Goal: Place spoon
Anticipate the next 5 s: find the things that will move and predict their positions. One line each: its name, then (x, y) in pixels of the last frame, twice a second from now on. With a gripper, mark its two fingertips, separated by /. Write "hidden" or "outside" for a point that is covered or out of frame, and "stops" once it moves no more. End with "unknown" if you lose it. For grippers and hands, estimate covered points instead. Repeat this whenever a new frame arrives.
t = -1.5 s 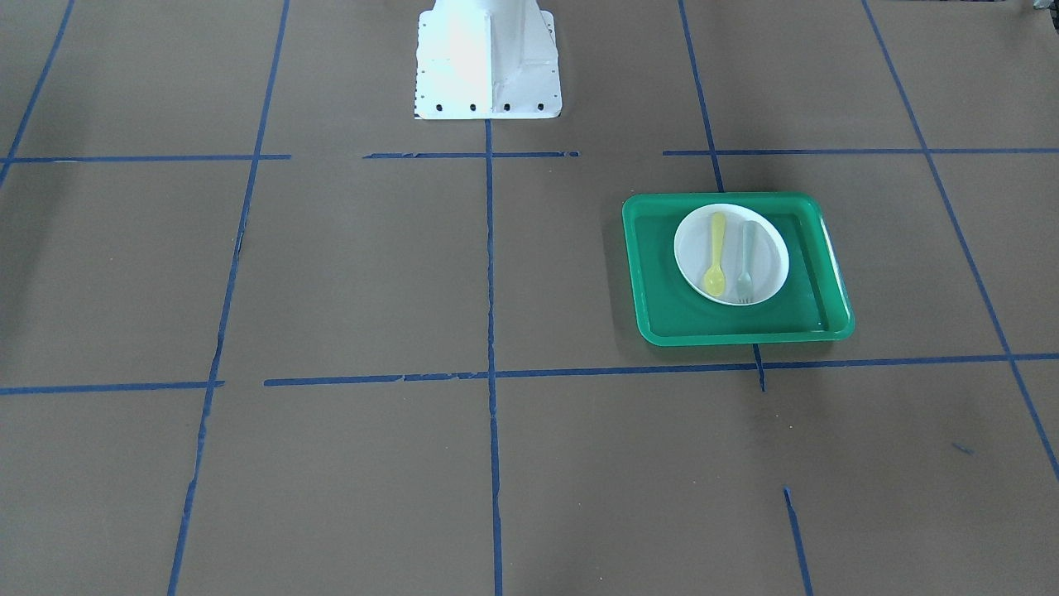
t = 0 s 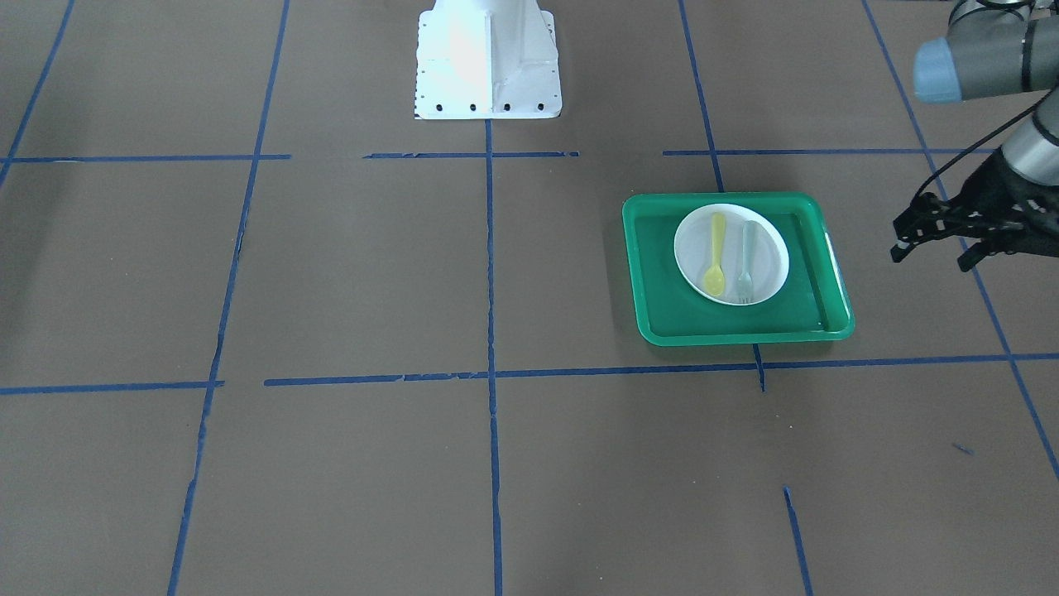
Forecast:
yellow plastic spoon: (717, 257) (717, 257) (717, 257) (717, 257) (717, 257) (714, 253) (710, 247) (705, 240) (691, 251) (676, 262) (665, 270)
robot's left gripper: (965, 269)/(901, 260) (806, 270)/(748, 260) (752, 259)/(705, 247) (743, 267)/(699, 255) (738, 270)/(700, 260) (734, 269)/(703, 261) (725, 266)/(711, 263) (708, 247)/(700, 245) (691, 247)/(682, 247) (673, 267)/(665, 268) (664, 280)/(656, 280)

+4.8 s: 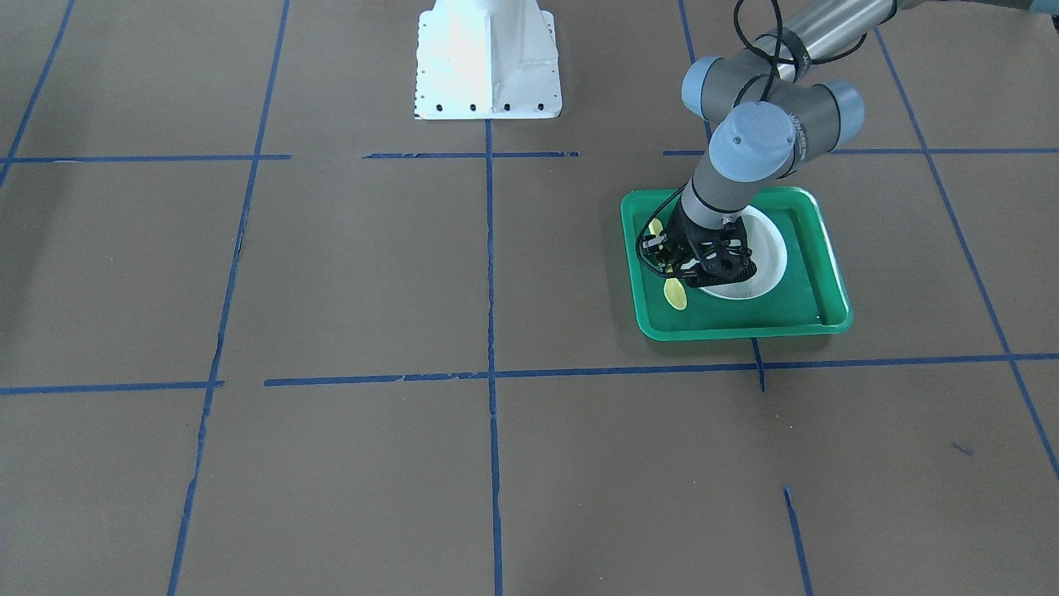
robot's left gripper: (669, 274)/(661, 275) (661, 282)/(653, 283) (671, 280)/(645, 282) (736, 299)/(701, 302) (952, 311)/(910, 311) outside outside outside outside stops

